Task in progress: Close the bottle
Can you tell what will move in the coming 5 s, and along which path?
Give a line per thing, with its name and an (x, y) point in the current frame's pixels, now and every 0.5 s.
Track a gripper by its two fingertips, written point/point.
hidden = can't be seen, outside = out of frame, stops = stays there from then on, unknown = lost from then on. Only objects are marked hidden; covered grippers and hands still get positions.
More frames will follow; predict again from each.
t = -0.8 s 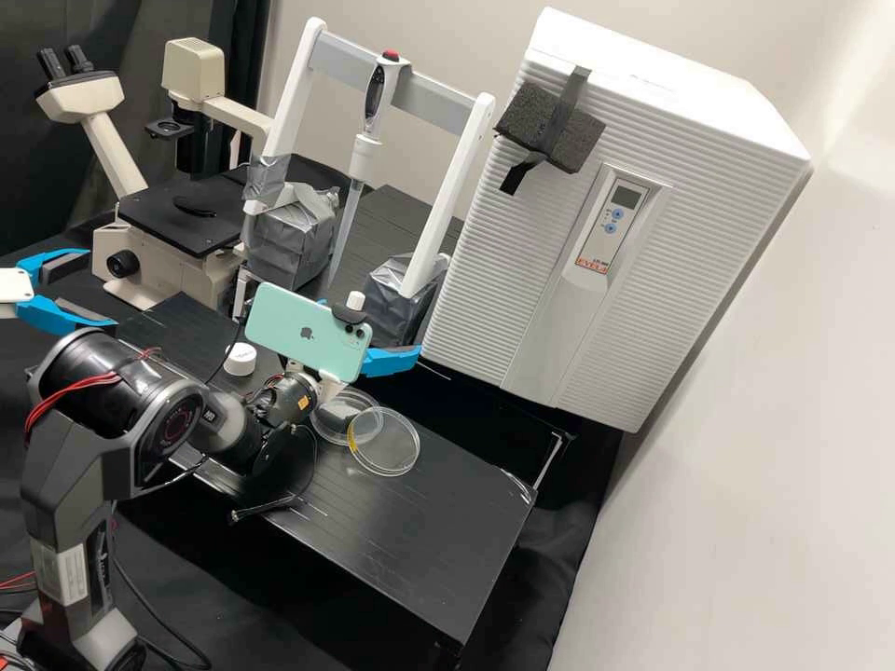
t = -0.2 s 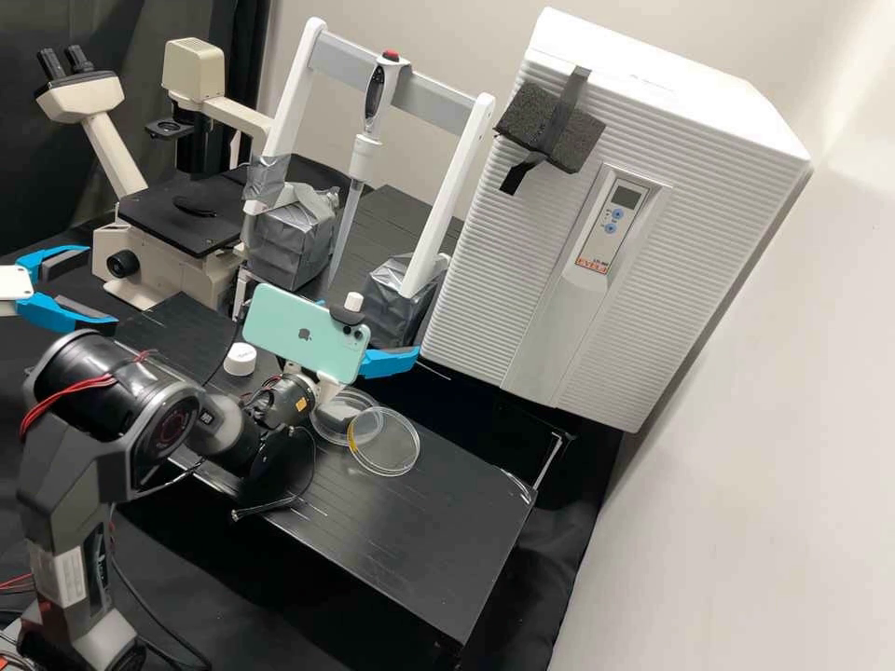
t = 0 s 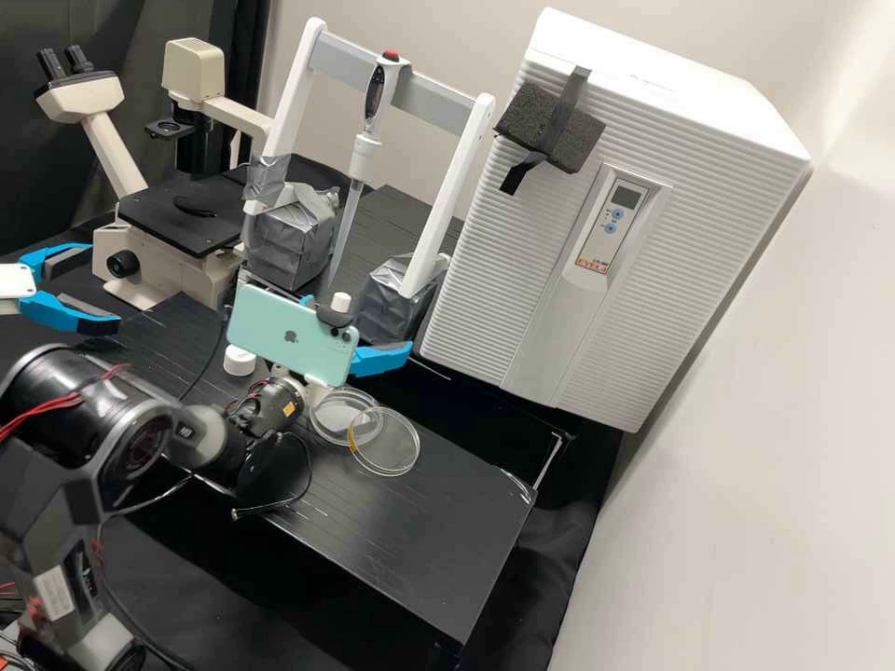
robot's left gripper: (107, 322)/(83, 252) (112, 319)/(90, 245) (123, 339)/(98, 271) (123, 338)/(98, 270) stops
robot's right gripper: (407, 348)/(294, 295) (337, 348)/(205, 328) (331, 362)/(198, 345) (308, 360)/(172, 344) (251, 348)/(215, 343) (257, 353)/(221, 348) (258, 353)/(222, 347) (261, 353)/(225, 348) (264, 354)/(227, 348) (262, 353)/(226, 348) (284, 311)/(248, 303)

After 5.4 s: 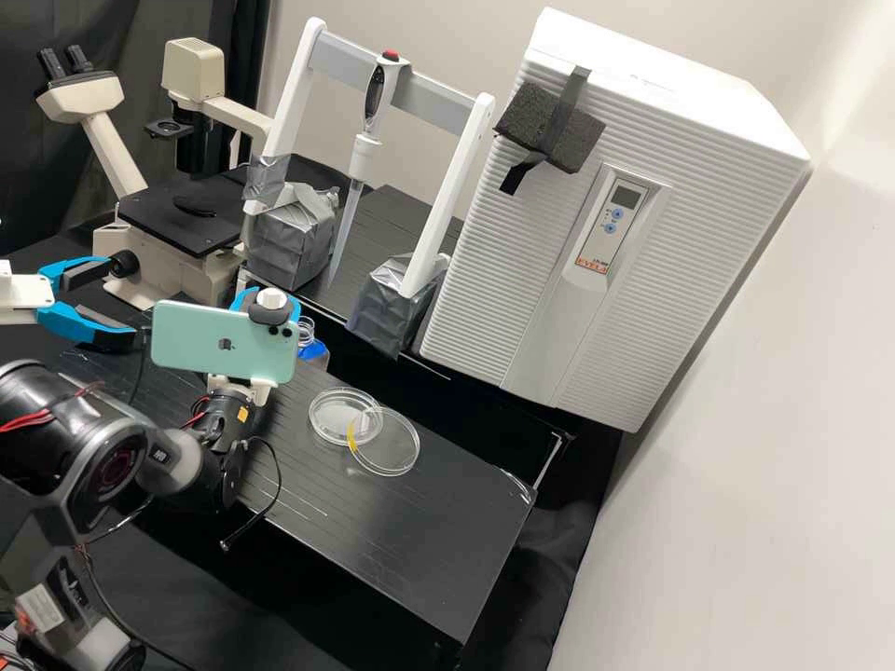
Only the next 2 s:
robot's right gripper: (296, 302)/(261, 294) (311, 315)/(278, 307) (315, 316)/(282, 308) stops

